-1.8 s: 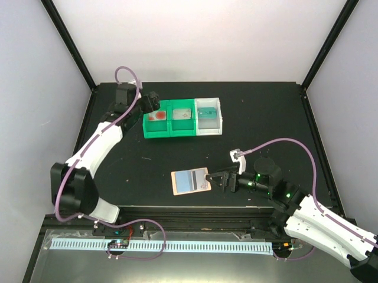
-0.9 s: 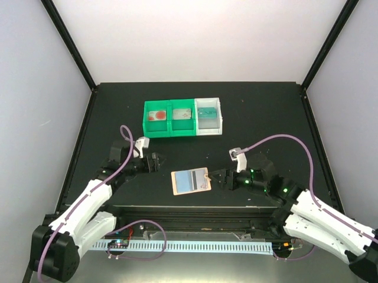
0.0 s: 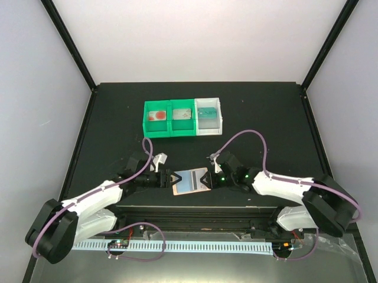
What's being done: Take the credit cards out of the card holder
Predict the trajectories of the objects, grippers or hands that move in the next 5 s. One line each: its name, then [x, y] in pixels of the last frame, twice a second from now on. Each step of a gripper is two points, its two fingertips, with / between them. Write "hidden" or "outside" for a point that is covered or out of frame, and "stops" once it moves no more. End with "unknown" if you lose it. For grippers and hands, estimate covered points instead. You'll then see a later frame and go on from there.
robot's left gripper: [172, 179]/[181, 178] [173, 179]/[182, 179] [175, 179]/[182, 179] [173, 183]/[179, 182] [173, 183]/[178, 182] [173, 182]/[178, 181] [173, 181]/[177, 181] [180, 181]/[183, 181] [182, 181]/[184, 181] [183, 181]/[187, 181] [188, 181]/[192, 180]
robot's right gripper: [201, 180]/[205, 180] [198, 180]/[203, 178] [199, 180]/[204, 179] [196, 181]/[202, 180] [194, 181]/[200, 181] [195, 178]/[201, 177] [196, 179]/[202, 179] [198, 178]/[204, 179] [192, 178]/[198, 179] [194, 177]/[200, 177] [197, 178]/[204, 179]

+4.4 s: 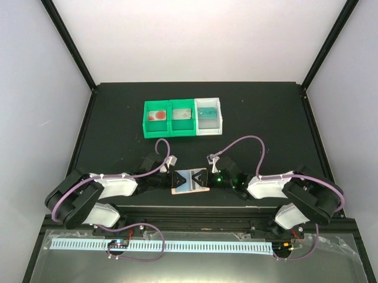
white floral credit card: [198, 180] [198, 179] [200, 179] [200, 179] [199, 178] [199, 177] [198, 176] [196, 176] [192, 177] [189, 179] [189, 180]
robot's left gripper: [183, 181]/[186, 181] [188, 180]/[192, 180] [192, 181]/[192, 181] [190, 180]/[193, 180] [194, 181]/[195, 181] [195, 180]/[196, 180] [196, 180]/[197, 180] [187, 174]/[192, 173] [170, 172]/[178, 170] [176, 175]/[178, 175] [180, 179]/[180, 179]
robot's right gripper: [193, 177]/[198, 178] [197, 178]/[204, 179] [199, 176]/[206, 177] [200, 177]/[207, 178] [200, 178]/[207, 178] [201, 178]/[208, 178] [197, 179]/[204, 178] [193, 178]/[200, 177] [186, 177]/[193, 176] [190, 178]/[195, 177] [193, 178]/[196, 178]

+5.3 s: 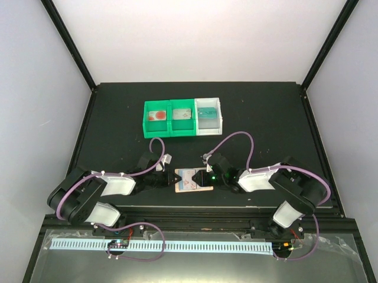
white floral credit card: [189, 180] [189, 179] [193, 179] [200, 178] [200, 179] [198, 190] [196, 192] [196, 191] [194, 184] [189, 165] [174, 138]
robot's left gripper: [181, 179]/[181, 179] [181, 179]/[181, 179] [180, 179]/[181, 179] [178, 176]/[184, 175] [182, 173]/[187, 175] [183, 176]/[185, 179] [184, 179]/[185, 183] [185, 182]/[185, 183] [185, 182]/[185, 182] [180, 166]/[180, 166] [166, 138]/[166, 138]
robot's right gripper: [193, 178]/[196, 178] [194, 178]/[194, 178] [197, 177]/[197, 177] [202, 176]/[202, 176] [205, 177]/[205, 177] [203, 187]/[203, 187] [201, 189]/[201, 189] [201, 186]/[201, 186] [201, 184]/[201, 184] [204, 178]/[214, 171] [204, 177]/[218, 170]

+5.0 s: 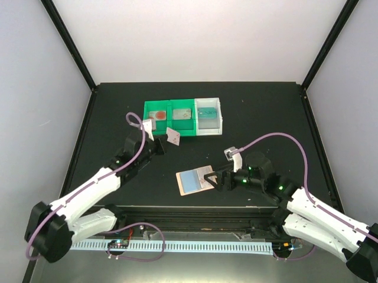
white floral credit card: [172, 136] [177, 115] [181, 113] stops
robot's left gripper: [166, 135]/[166, 135] [173, 112]/[173, 112] [174, 109]/[174, 109] [176, 108]/[176, 108] [177, 107]/[181, 105] [171, 109]/[184, 104] [167, 122]/[181, 120] [171, 157]/[181, 157] [173, 171]/[182, 172] [178, 172]/[187, 172] [184, 175]/[192, 175]
robot's right gripper: [205, 177]/[218, 170] [205, 176]/[218, 170] [206, 174]/[221, 167] [207, 172]/[223, 165] [208, 171]/[224, 164] [210, 169]/[227, 164] [213, 170]/[225, 167] [210, 177]/[215, 176] [207, 181]/[212, 180] [207, 181]/[212, 180] [202, 186]/[206, 185]

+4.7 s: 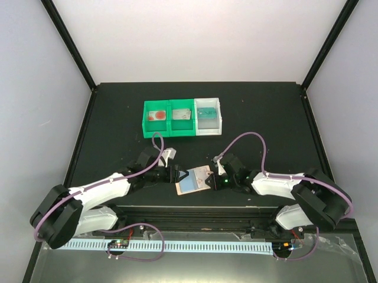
robot's left gripper: [180, 173]/[188, 174] [187, 177]/[195, 177] [189, 179]/[195, 178] [189, 179]/[195, 177] [189, 180]/[196, 179] [191, 181]/[197, 180] [195, 180]/[198, 179] [191, 179]/[196, 178] stops

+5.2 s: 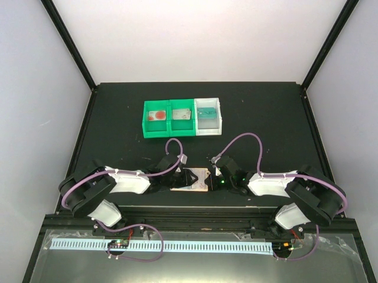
robot's left gripper: [192, 179]/[197, 178] [191, 179]/[197, 178] [192, 179]/[199, 178] [198, 174]/[204, 173] [190, 174]/[196, 173] [188, 178]/[194, 176] [189, 178]/[192, 177] [189, 178]/[189, 178] stops

